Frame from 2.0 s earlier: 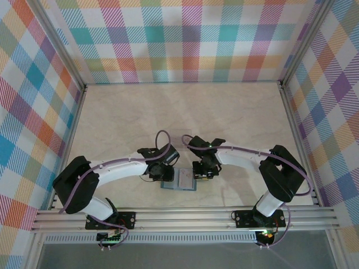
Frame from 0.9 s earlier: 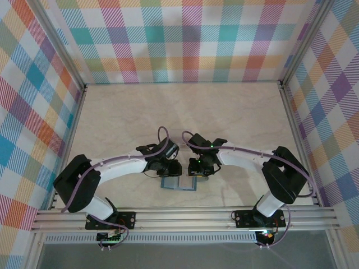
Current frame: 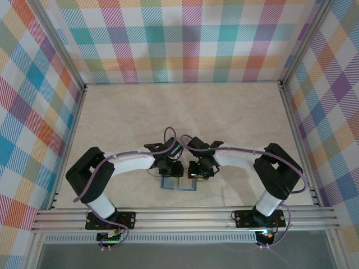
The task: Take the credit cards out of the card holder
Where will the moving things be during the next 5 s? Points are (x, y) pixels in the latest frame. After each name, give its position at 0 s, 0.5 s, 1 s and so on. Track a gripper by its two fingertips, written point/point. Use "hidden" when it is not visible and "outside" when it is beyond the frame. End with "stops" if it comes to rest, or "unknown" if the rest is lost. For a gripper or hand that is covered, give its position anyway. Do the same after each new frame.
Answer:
robot's left gripper: (179, 175)/(183, 175) (177, 175)/(180, 175) (176, 174)/(180, 175) (178, 178)/(183, 179) (178, 178)/(184, 179) (178, 179)/(184, 180) (177, 179)/(182, 180) (173, 180)/(176, 180) (172, 176)/(175, 177) (173, 173)/(177, 173) (176, 176)/(180, 176)

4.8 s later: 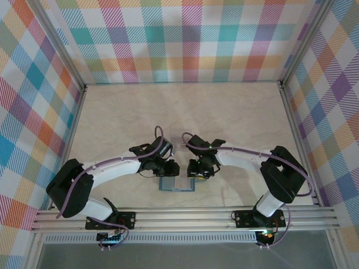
pale pink credit card: (181, 179) (181, 179) (181, 179) (179, 179) (174, 179) stops
robot's left gripper: (176, 173)/(180, 173) (175, 179)/(180, 179) (177, 179)/(180, 179) (177, 178)/(178, 178) (170, 177)/(170, 177) (167, 178)/(170, 178) (168, 177)/(173, 177) (167, 174)/(172, 174) (156, 173)/(163, 172) (158, 178)/(164, 176) (164, 177)/(168, 176)
robot's right gripper: (190, 174)/(197, 174) (187, 177)/(195, 177) (188, 177)/(195, 177) (188, 177)/(195, 177) (188, 177)/(195, 177) (188, 177)/(195, 177) (188, 177)/(195, 177) (182, 178)/(190, 177) (181, 178)/(187, 178) (172, 178)/(179, 177) (170, 178)/(178, 179)

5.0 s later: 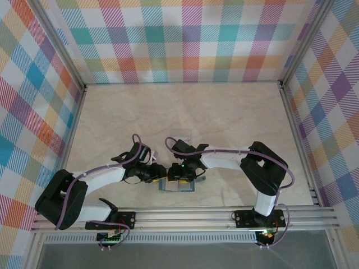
robot's left gripper: (164, 177)/(168, 176) (168, 175)/(170, 174) (171, 173)/(171, 172) (170, 173)/(170, 173) (169, 172)/(169, 172) (169, 172)/(169, 172) (169, 172)/(169, 172) (168, 173)/(168, 173) stops
robot's right gripper: (170, 178)/(178, 179) (169, 177)/(180, 178) (170, 176)/(182, 177) (174, 177)/(186, 175) (179, 186)/(185, 175) (176, 192)/(177, 177) (173, 189)/(175, 177) (176, 186)/(177, 180) (177, 189)/(179, 178) (171, 191)/(174, 173) (165, 188)/(170, 168)

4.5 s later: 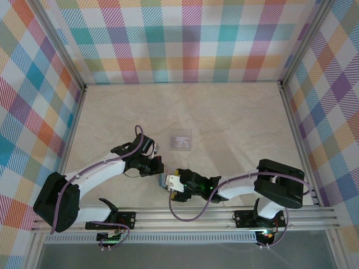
pale pink credit card: (171, 178) (171, 178) (171, 178) (171, 178) (171, 178) (172, 178) (181, 174) (187, 166) (187, 153) (181, 133) (182, 123)
robot's left gripper: (165, 171)/(165, 171) (166, 172)/(166, 172) (167, 172)/(167, 172) (166, 172)/(167, 172) (166, 172)/(166, 172) (165, 172)/(166, 172) (164, 173)/(164, 173) (155, 172)/(161, 172) (157, 161)/(165, 159) (166, 139)/(172, 134) (173, 124)/(175, 120)
robot's right gripper: (171, 190)/(174, 173) (165, 188)/(170, 168) (166, 188)/(170, 173) (170, 188)/(172, 179) (172, 188)/(174, 180) (174, 183)/(175, 180) (182, 175)/(183, 174) (193, 168)/(194, 167) (193, 154)/(193, 154) (190, 136)/(190, 136) (192, 127)/(192, 127)

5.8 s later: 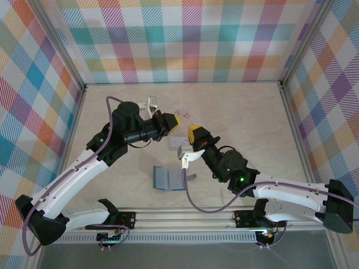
pale pink credit card: (183, 120) (183, 120) (179, 140) (179, 142) stops
robot's left gripper: (181, 123)/(182, 122) (181, 123)/(181, 123) (179, 140)/(179, 140) (178, 141)/(178, 141) (184, 133)/(184, 133) (183, 135)/(183, 135) (181, 139)/(181, 139) (181, 134)/(181, 138) (188, 124)/(189, 128) (183, 127)/(187, 129) (175, 137)/(179, 137)
robot's right gripper: (194, 125)/(194, 124) (198, 134)/(209, 119) (204, 132)/(220, 117) (210, 135)/(228, 125) (218, 137)/(237, 128) (220, 139)/(238, 130) (220, 139)/(238, 130) (220, 140)/(238, 131) (212, 142)/(223, 138) (193, 159)/(201, 159) (192, 173)/(199, 174)

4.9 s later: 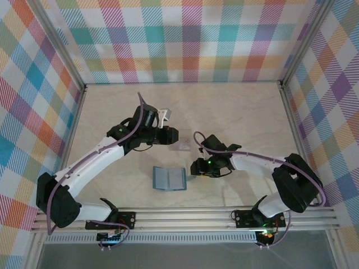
robot's left gripper: (175, 136)/(180, 136) (167, 150)/(172, 150) (177, 162)/(182, 162) (184, 170)/(188, 170) (184, 178)/(188, 178) (184, 180)/(188, 179) (179, 180)/(185, 180) (171, 178)/(179, 179) (161, 174)/(171, 178) (154, 177)/(165, 182) (152, 178)/(162, 183)
robot's right gripper: (192, 171)/(200, 172) (193, 175)/(197, 176) (193, 173)/(194, 173) (192, 175)/(192, 175) (192, 175)/(193, 175) (193, 175)/(194, 175) (194, 176)/(195, 176) (194, 177)/(196, 177) (194, 177)/(196, 177) (195, 174)/(198, 174) (196, 173)/(203, 172)

